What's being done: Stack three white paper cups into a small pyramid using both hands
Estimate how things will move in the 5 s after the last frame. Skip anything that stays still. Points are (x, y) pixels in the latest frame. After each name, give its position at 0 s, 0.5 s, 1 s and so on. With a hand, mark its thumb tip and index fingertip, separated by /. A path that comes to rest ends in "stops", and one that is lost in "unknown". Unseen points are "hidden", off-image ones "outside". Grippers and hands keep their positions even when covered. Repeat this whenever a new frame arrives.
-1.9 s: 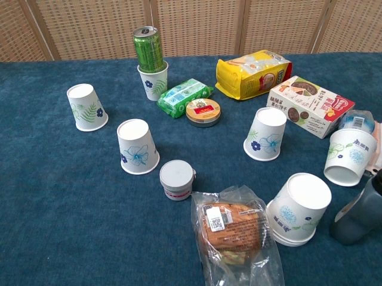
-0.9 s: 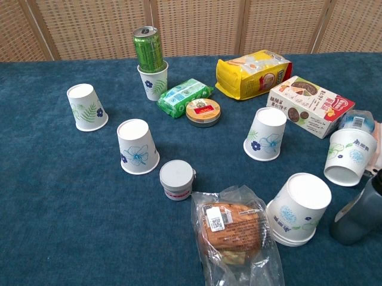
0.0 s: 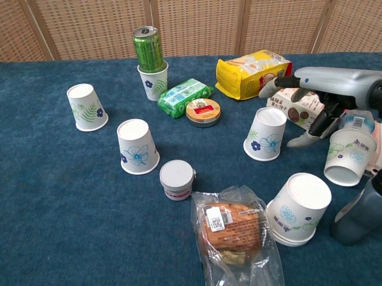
white paper cup with blue flower: (266, 135) (268, 137) (258, 135) (221, 135) (191, 142) (181, 144) (183, 142) (184, 142) (186, 144) stops
small white jar with grey lid: (177, 180) (177, 180) (177, 180) (177, 180) (171, 184) (167, 186) stops
right robot hand: (289, 144)/(261, 95) (277, 141)/(256, 106) (265, 137)/(248, 111) (225, 137)/(210, 110) (192, 145)/(178, 117) (181, 148)/(168, 120) (182, 146)/(170, 119) (184, 145)/(167, 107) (189, 138)/(166, 81) (226, 79)/(215, 29) (328, 42)/(345, 5)

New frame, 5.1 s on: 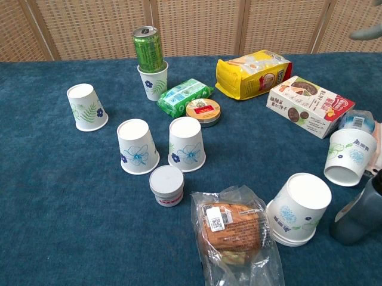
white paper cup with green fern: (87, 108) (87, 108) (87, 108) (87, 108) (87, 108) (87, 108) (87, 108) (87, 108) (89, 109) (91, 101) (100, 71)
left robot hand: outside outside outside outside (0, 83)/(19, 39) (21, 101)/(47, 57) (52, 113)/(79, 70) (69, 116)/(91, 79) (78, 115)/(93, 85) (81, 107)/(95, 78) (86, 78)/(103, 43)

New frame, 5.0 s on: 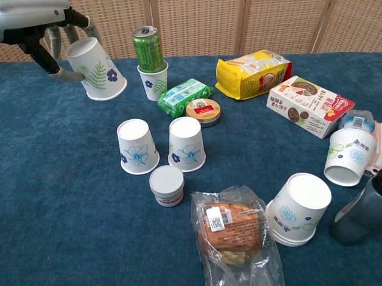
white paper cup with green fern: (97, 70) (146, 81) (158, 97) (165, 107) (167, 108) (167, 107) (167, 107) (165, 104) (155, 101) (153, 104) (156, 107)
left robot hand: (83, 77)/(100, 42) (132, 89)/(151, 51) (145, 104)/(163, 66) (154, 114)/(171, 75) (153, 116)/(174, 75) (145, 117)/(170, 73) (149, 118)/(177, 75) (154, 114)/(178, 75) (145, 110)/(168, 72) (143, 113)/(165, 75) (144, 115)/(168, 76)

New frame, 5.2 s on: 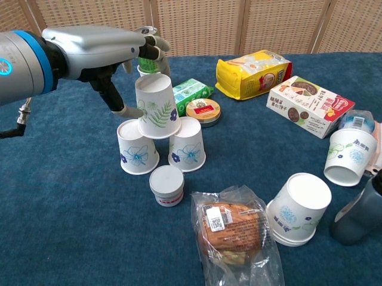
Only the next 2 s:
left robot hand: (143, 113)/(168, 74) (134, 100)/(167, 41) (84, 64)/(75, 8) outside outside

